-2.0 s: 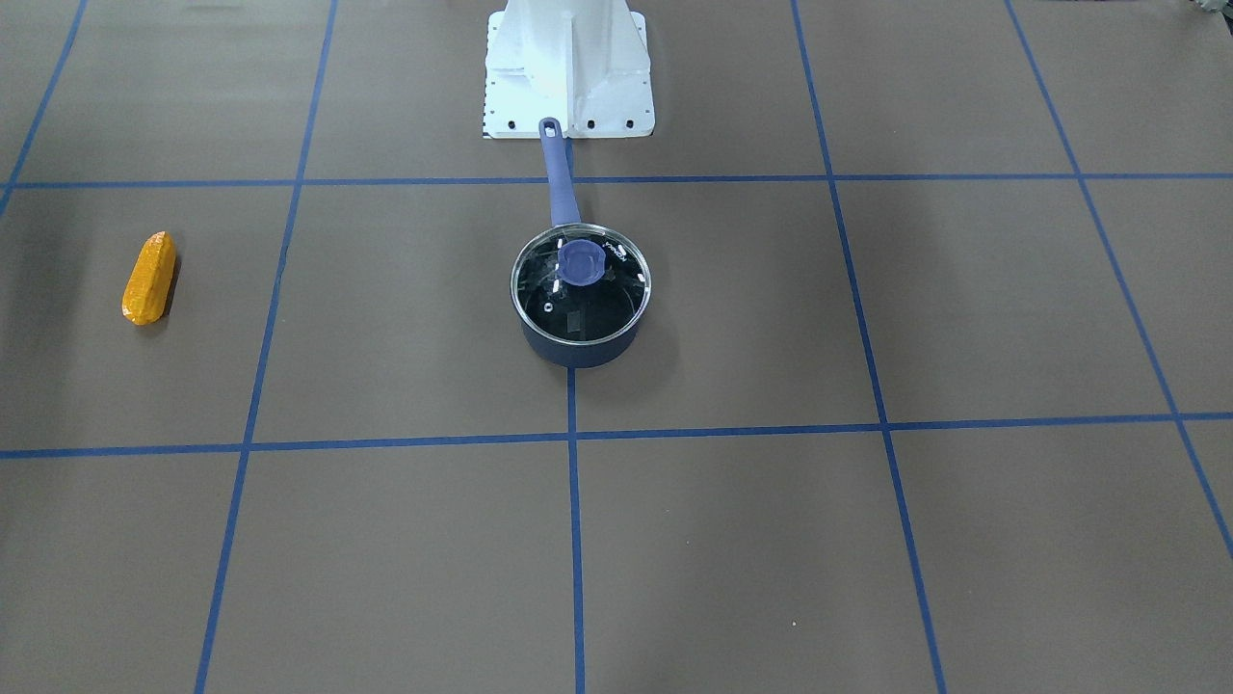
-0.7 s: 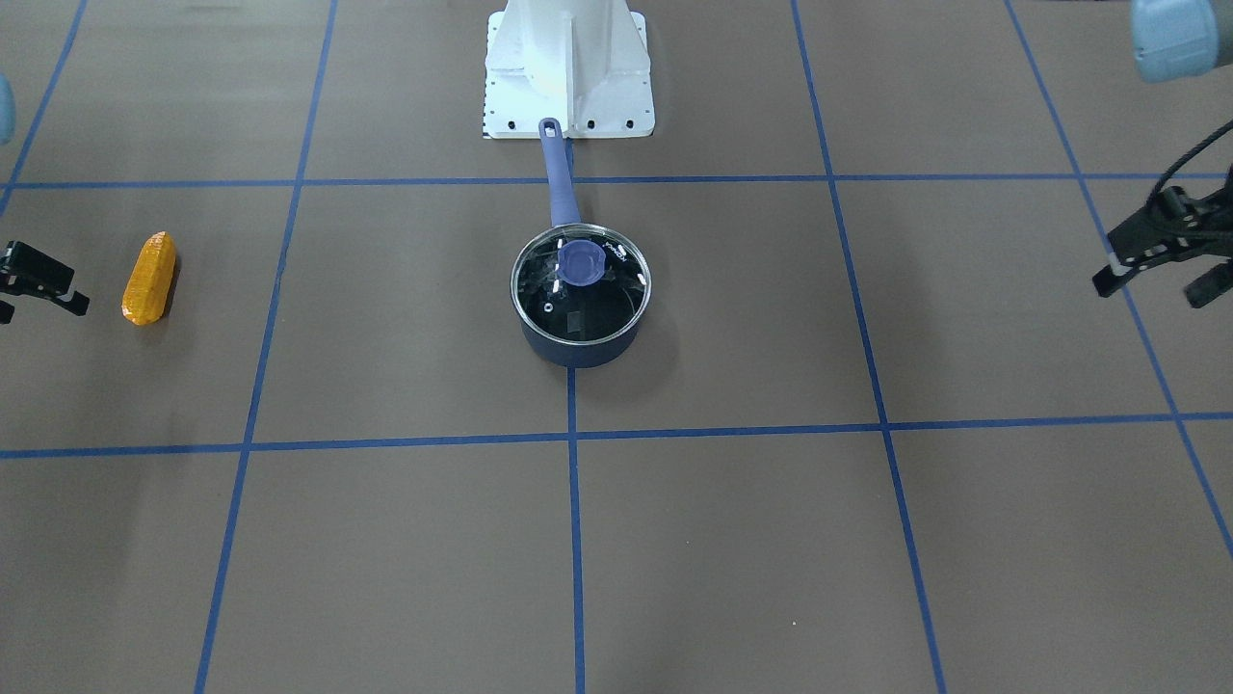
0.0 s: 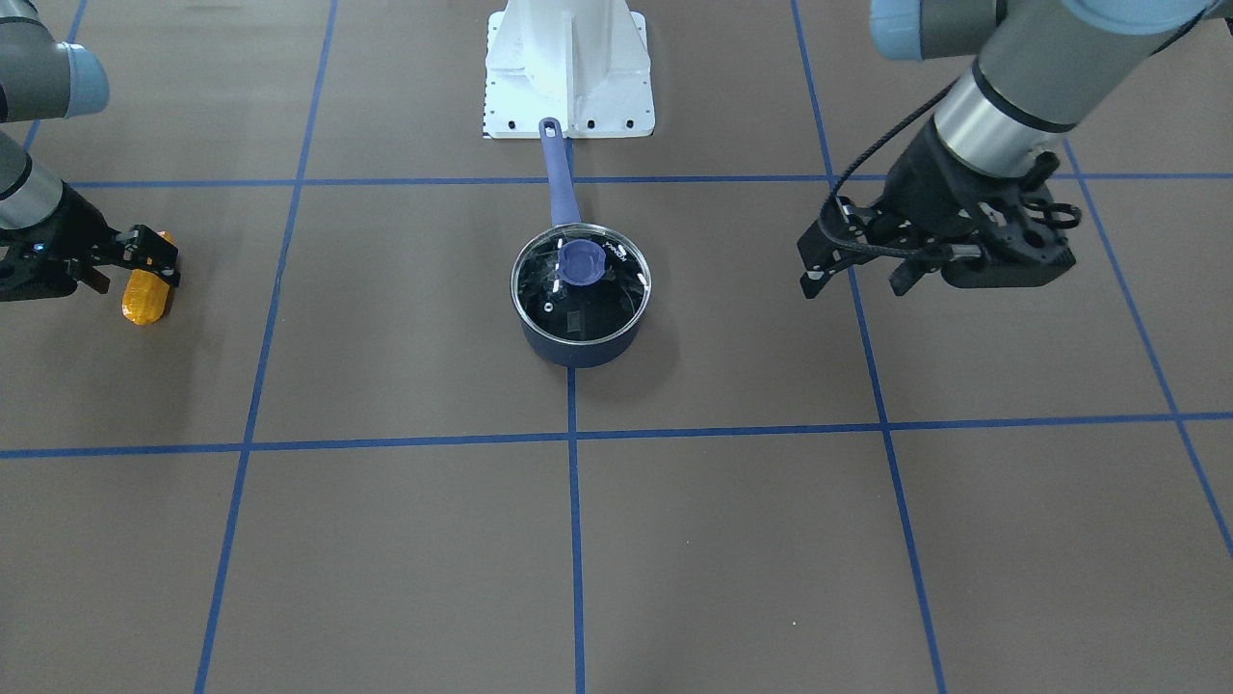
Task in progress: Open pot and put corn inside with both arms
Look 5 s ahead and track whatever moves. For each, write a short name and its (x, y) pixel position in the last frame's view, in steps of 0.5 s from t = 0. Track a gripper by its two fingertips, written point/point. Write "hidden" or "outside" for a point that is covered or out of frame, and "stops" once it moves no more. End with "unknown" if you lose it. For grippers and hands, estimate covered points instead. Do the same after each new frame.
yellow corn cob: (150, 278) (150, 278) (146, 280) (142, 283) (132, 314) (122, 344) (116, 350) (113, 352) (110, 353) (110, 353) (158, 352)
glass lid with blue knob: (580, 281) (580, 281) (580, 281) (580, 281) (580, 281) (580, 281) (580, 281) (580, 281) (580, 281) (580, 278) (674, 273)
robot's left gripper: (893, 291)/(812, 292) (827, 303)/(742, 307) (803, 314)/(717, 320) (715, 311)/(630, 319) (645, 282)/(565, 289) (628, 282)/(553, 290) (622, 280)/(550, 287) (614, 272)/(543, 277) (602, 275)/(556, 278) (601, 272)/(555, 273) (665, 258)/(616, 254)
robot's right gripper: (181, 284)/(115, 289) (196, 275)/(137, 282) (187, 278)/(161, 281) (170, 284)/(145, 287) (157, 330)/(128, 332) (151, 348)/(120, 350) (146, 350)/(115, 353) (142, 352)/(111, 355) (140, 353)/(108, 355) (139, 353)/(108, 355) (152, 358)/(120, 360)

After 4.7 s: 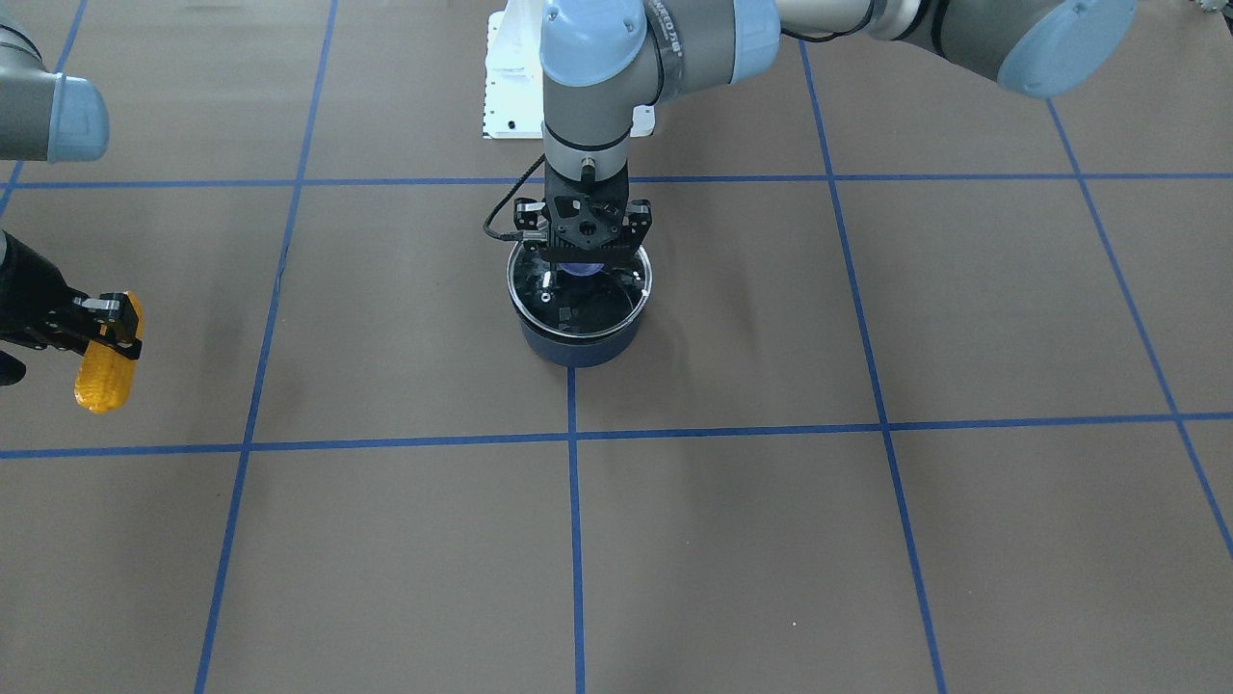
yellow corn cob: (110, 353) (186, 352) (270, 347) (406, 318) (481, 290) (518, 286) (552, 284) (557, 288) (562, 293) stops
glass lid with blue knob: (580, 278) (729, 270) (873, 269) (975, 304) (1004, 329) (1006, 334) (1007, 337) (1006, 338) (1005, 339) (1002, 338) (992, 333)
robot's left gripper: (605, 268)/(558, 267) (740, 253)/(690, 246) (906, 263)/(857, 253) (1006, 303)/(960, 289) (1036, 330)/(992, 315) (1040, 336)/(997, 321) (1040, 338)/(997, 322) (1038, 338)/(996, 323) (1037, 339)/(994, 323) (1034, 342)/(992, 326) (1022, 335)/(981, 318)
robot's right gripper: (140, 353)/(108, 356) (174, 362)/(141, 364) (304, 350)/(272, 349) (432, 320)/(401, 316) (505, 294)/(476, 291) (548, 291)/(520, 286) (574, 287)/(547, 283) (580, 286)/(554, 282) (591, 297)/(535, 290) (585, 312)/(513, 305) (576, 320)/(502, 314)

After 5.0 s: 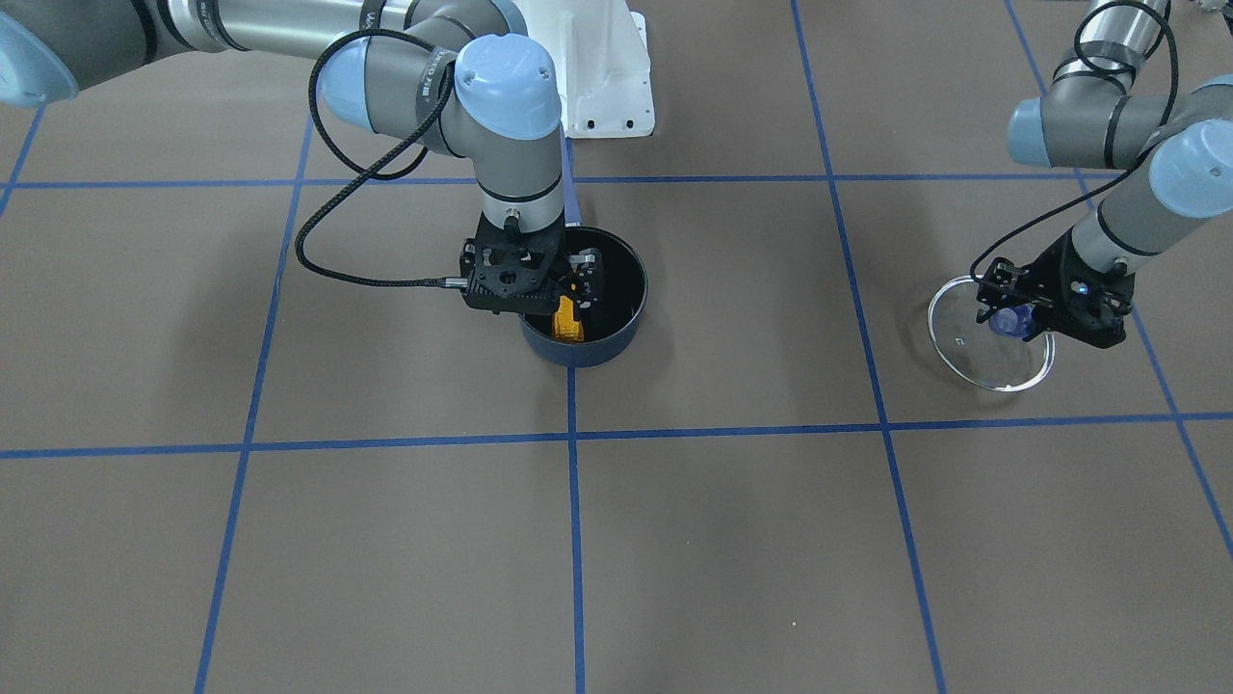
robot's left gripper: (1023, 336)/(982, 320) (1021, 331)/(981, 314) (1022, 333)/(982, 317) (1023, 335)/(983, 319) (1023, 336)/(982, 321) (1026, 337)/(981, 320) (1034, 337)/(972, 311) (1152, 353)/(1082, 319) outside outside outside
robot's right gripper: (577, 319)/(503, 313) (568, 325)/(494, 319) (565, 328)/(491, 322) (565, 329)/(491, 322) (563, 330)/(489, 323) (561, 331)/(487, 324) (528, 351)/(450, 346) (290, 424)/(198, 429) (24, 434)/outside outside outside

